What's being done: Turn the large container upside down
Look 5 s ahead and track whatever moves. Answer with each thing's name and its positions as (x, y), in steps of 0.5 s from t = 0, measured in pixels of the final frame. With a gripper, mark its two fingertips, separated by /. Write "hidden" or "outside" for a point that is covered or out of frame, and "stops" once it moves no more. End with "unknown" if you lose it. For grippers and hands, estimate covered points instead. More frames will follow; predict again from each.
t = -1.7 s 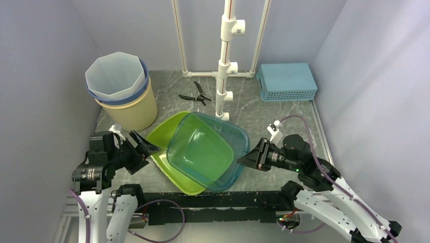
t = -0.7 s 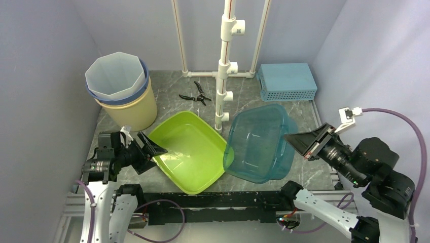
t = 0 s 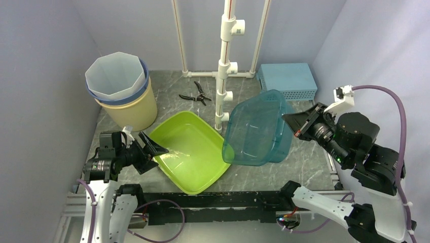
translucent teal tub: (259, 130) (278, 137) (293, 144) (293, 148) (293, 150) (294, 153) (293, 158) (291, 161) stops
robot's right gripper: (284, 115)/(285, 115) (303, 112)/(303, 113) (270, 122)/(270, 122) (263, 128)/(264, 128) (259, 135)/(260, 135) (255, 142)/(256, 142) (252, 150)/(253, 150) (245, 150)/(254, 150) (262, 146)/(279, 157) (278, 151)/(291, 169) (281, 152)/(295, 170)

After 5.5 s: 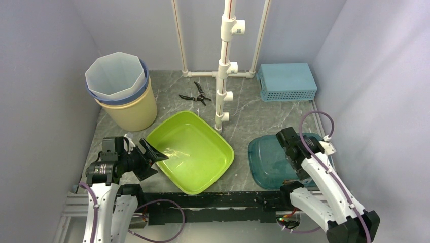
translucent teal tub: (291, 161) (291, 161) (291, 161) (291, 161) (291, 161) (289, 154) (286, 142) (286, 135) (286, 135) (286, 135) (288, 132)
robot's right gripper: (294, 154)/(305, 174) (289, 151)/(301, 169) (290, 139)/(302, 156) (304, 153)/(311, 173) (300, 157)/(306, 177) (297, 157)/(303, 177) (293, 138)/(300, 156) (293, 131)/(300, 149) (279, 136)/(290, 153) (260, 148)/(275, 159) (262, 143)/(280, 152)

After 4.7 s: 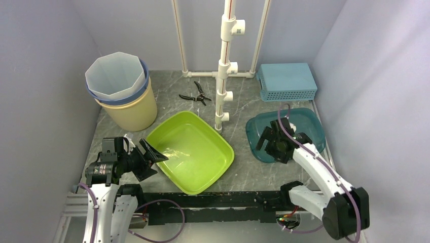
translucent teal tub: (286, 135) (290, 130) (292, 128) (292, 128) (291, 122) (290, 118) stops
robot's right gripper: (258, 149)/(276, 159) (265, 137)/(284, 144) (274, 127)/(291, 138) (287, 132)/(298, 148) (286, 123)/(295, 139) (286, 118)/(295, 134) (286, 117)/(294, 133) (285, 116)/(293, 132) (286, 117)/(295, 133) (265, 133)/(273, 144) (238, 152)/(248, 158)

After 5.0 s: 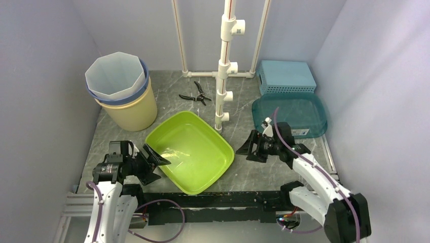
robot's left gripper: (160, 176)/(169, 163) (161, 177)/(170, 164) (161, 177)/(170, 164) (163, 178)/(170, 165) (163, 170)/(165, 164) (163, 167)/(164, 165) (162, 159)/(163, 158) (162, 156)/(163, 155) (160, 158)/(166, 151) (155, 157)/(163, 149) (159, 150)/(161, 147)
robot's right gripper: (237, 152)/(247, 157) (225, 145)/(235, 148) (221, 146)/(227, 146) (224, 150)/(226, 150) (223, 150)/(224, 150) (221, 150)/(222, 150) (216, 161)/(222, 161) (221, 169)/(221, 169) (217, 171)/(218, 171) stops

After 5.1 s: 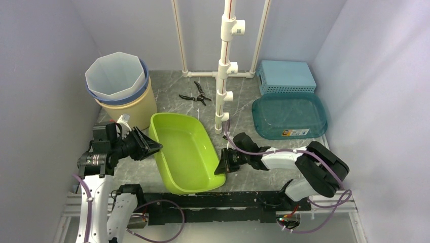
lime green tub: (187, 153) (186, 152) (185, 152) (189, 150) (195, 148) (190, 149) (188, 149) stops
robot's left gripper: (159, 149)/(162, 145) (162, 145)/(165, 142) (163, 141)/(166, 138) (176, 137)/(179, 135) (181, 138)/(185, 136) (181, 140)/(187, 136) (180, 139)/(185, 138) (172, 140)/(172, 140) (167, 140)/(167, 140) (168, 141)/(168, 141) (173, 139)/(173, 139)
robot's right gripper: (215, 174)/(216, 174) (213, 176)/(214, 176) (210, 180)/(211, 179) (204, 187)/(212, 185) (212, 182)/(220, 180) (208, 185)/(213, 184) (205, 186)/(210, 185) (204, 187)/(208, 186) (199, 186)/(211, 183) (209, 169)/(218, 169) (210, 171)/(212, 171)

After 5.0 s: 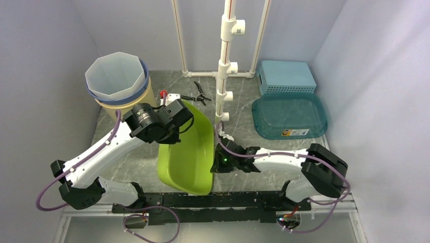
lime green tub: (187, 148) (188, 148) (192, 149) (193, 149) (194, 149) (196, 149) (199, 151) (199, 160) (199, 167) (204, 164) (203, 166)
robot's left gripper: (172, 139)/(172, 139) (190, 136)/(190, 136) (195, 137)/(195, 137) (200, 136)/(200, 136) (201, 136)/(201, 136) (202, 136)/(202, 136) (187, 140)/(198, 138) (157, 135)/(173, 132) (178, 125)/(195, 136) (196, 132)/(202, 152) (198, 145)/(198, 162)
robot's right gripper: (212, 171)/(213, 171) (201, 175)/(205, 175) (200, 166)/(208, 166) (210, 156)/(219, 156) (198, 153)/(210, 151) (195, 150)/(201, 150) (207, 154)/(208, 154) (207, 161)/(208, 161) (216, 161)/(216, 161) (219, 164)/(219, 164) (221, 166)/(221, 166)

